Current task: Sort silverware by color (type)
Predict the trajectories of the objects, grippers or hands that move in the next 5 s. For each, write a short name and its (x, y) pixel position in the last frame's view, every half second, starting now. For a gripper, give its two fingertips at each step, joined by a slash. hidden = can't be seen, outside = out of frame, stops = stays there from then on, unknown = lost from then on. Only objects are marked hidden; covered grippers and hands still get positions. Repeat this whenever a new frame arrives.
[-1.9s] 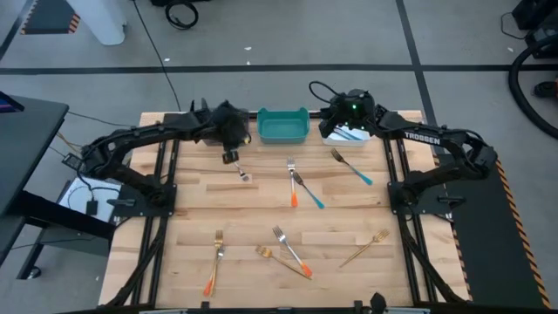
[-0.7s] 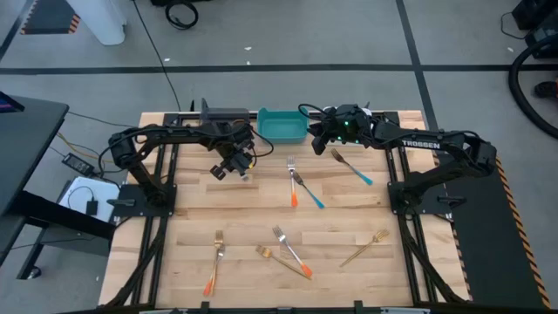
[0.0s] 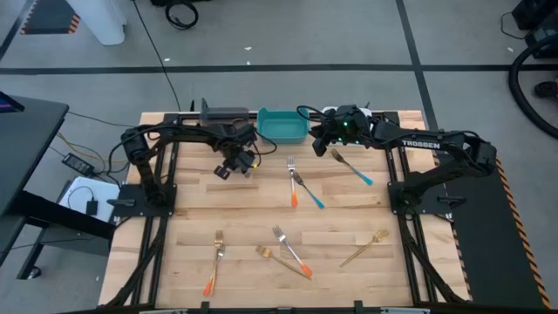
silver fork with orange handle: (237, 160) (240, 157) (256, 132) (269, 128) (281, 131) stops
robot's left gripper: (240, 166)/(238, 169) (241, 171)/(241, 171) (264, 141)/(264, 141) (288, 104)/(288, 104) (285, 118)/(286, 120) (262, 109)/(264, 113) (234, 140)/(235, 144) (232, 178)/(233, 181) (241, 174)/(242, 178) (243, 172)/(244, 176) (245, 171)/(246, 175)
robot's right gripper: (308, 132)/(311, 129) (309, 130)/(312, 127) (310, 129)/(313, 126) (316, 116)/(319, 114) (320, 111)/(323, 109) (315, 119)/(318, 116) (307, 151)/(309, 148) (316, 193)/(318, 191) (356, 232)/(361, 231) (361, 246)/(365, 244) (366, 250)/(366, 245)

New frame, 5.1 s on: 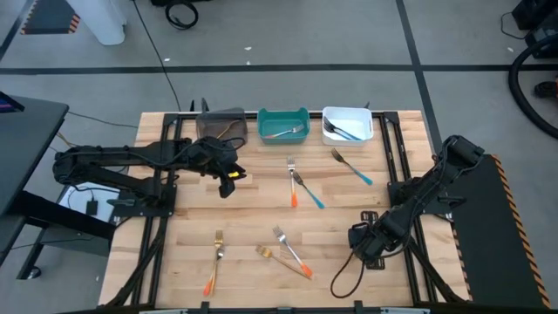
gold fork: (365, 248) (365, 247) (365, 246) (351, 224) (302, 176) (292, 144) (286, 126) (284, 128) (275, 130) (252, 129) (230, 128)
robot's left gripper: (245, 171)/(246, 175) (244, 168)/(246, 172) (244, 166)/(246, 170) (246, 165)/(247, 169) (262, 144)/(263, 148) (270, 120)/(272, 123) (280, 115)/(281, 119) (279, 110)/(280, 114) (278, 109)/(280, 112) (274, 103)/(274, 104) (243, 96)/(243, 96)
robot's right gripper: (365, 248)/(364, 244) (367, 251)/(365, 246) (368, 245)/(367, 241) (357, 239)/(357, 239) (306, 181)/(306, 180) (287, 132)/(288, 132) (287, 128)/(287, 128) (286, 131)/(286, 131) (278, 134)/(278, 133) (277, 126)/(279, 123) (286, 109)/(290, 105)

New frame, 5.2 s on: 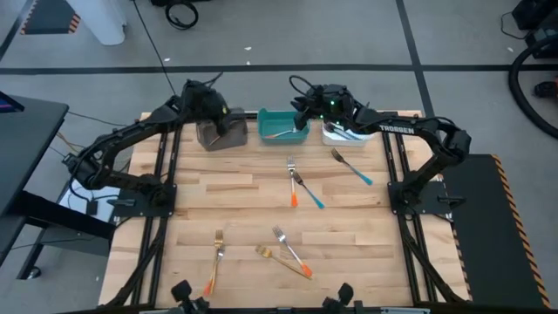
dark fork with blue handle: (308, 190) (308, 190) (308, 190) (308, 190) (308, 190) (308, 190) (308, 190) (308, 190) (308, 190) (312, 180) (321, 154)
robot's left gripper: (230, 111)/(231, 112) (221, 112)/(222, 114) (221, 94)/(225, 98) (218, 91)/(222, 94) (224, 108)/(227, 111) (227, 112)/(229, 115) (216, 134)/(217, 138) (221, 154)/(221, 160) stops
robot's right gripper: (291, 102)/(294, 99) (301, 90)/(305, 87) (301, 90)/(305, 87) (301, 91)/(305, 87) (300, 111)/(303, 108) (308, 138)/(311, 135) (308, 160)/(311, 158) (306, 186)/(309, 183) (304, 187)/(308, 184) (306, 190)/(309, 187) (311, 187)/(311, 187)

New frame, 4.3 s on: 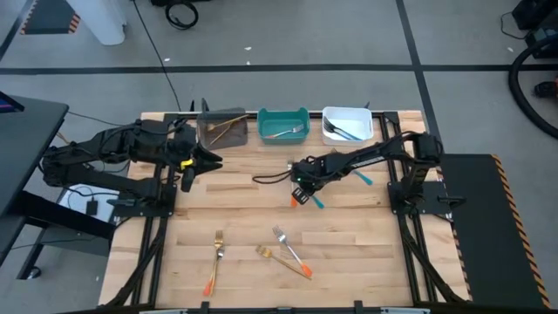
dark fork with blue handle: (308, 190) (317, 165) (327, 139) (337, 117) (344, 119) (346, 126) stops
robot's left gripper: (222, 159)/(222, 164) (222, 157)/(223, 162) (222, 153)/(223, 158) (215, 128)/(219, 133) (212, 119)/(216, 123) (204, 106)/(209, 109) (205, 108)/(209, 111) (210, 117)/(214, 121) (208, 133)/(211, 137) (199, 143)/(202, 147) (199, 156)/(202, 161)
robot's right gripper: (305, 189)/(308, 186) (310, 189)/(312, 187) (314, 173)/(314, 173) (330, 104)/(330, 104) (338, 116)/(338, 116) (346, 125)/(347, 121) (347, 118)/(349, 114) (316, 108)/(319, 105) (301, 123)/(304, 121) (293, 134)/(296, 132) (284, 149)/(287, 147)

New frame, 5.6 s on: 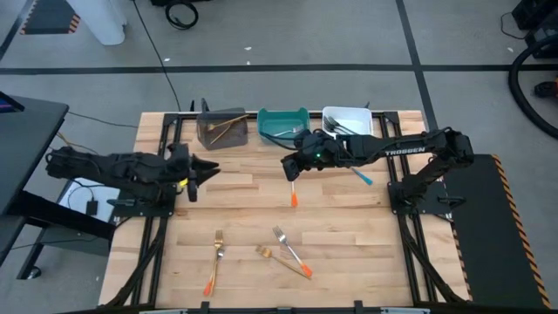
robot's right gripper: (281, 161)/(285, 158) (292, 168)/(296, 166) (292, 172)/(295, 170) (290, 171)/(293, 169) (275, 187)/(278, 185) (276, 183)/(280, 181) (278, 182)/(281, 180) (280, 184)/(283, 181) (278, 182)/(282, 179) (274, 181)/(278, 177) (273, 182)/(277, 179)

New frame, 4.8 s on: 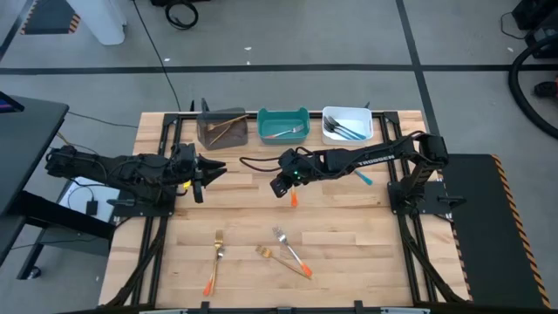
silver fork with orange handle: (292, 181) (292, 181) (292, 181) (292, 181) (292, 181) (292, 181) (292, 181) (292, 181) (289, 164) (287, 147) (286, 113)
robot's left gripper: (226, 164)/(227, 169) (226, 164)/(227, 169) (225, 160)/(226, 164) (223, 156)/(223, 161) (196, 148)/(195, 152) (209, 157)/(209, 161) (213, 157)/(213, 162) (212, 156)/(213, 161) (214, 156)/(214, 161) (212, 147)/(213, 150) (209, 136)/(211, 140)
robot's right gripper: (274, 181)/(278, 177) (262, 183)/(266, 179) (253, 183)/(255, 179) (253, 178)/(256, 175) (255, 174)/(258, 171) (267, 178)/(272, 176) (288, 175)/(293, 173) (290, 178)/(295, 176) (295, 178)/(297, 177) (289, 173)/(290, 173) (282, 106)/(282, 106)

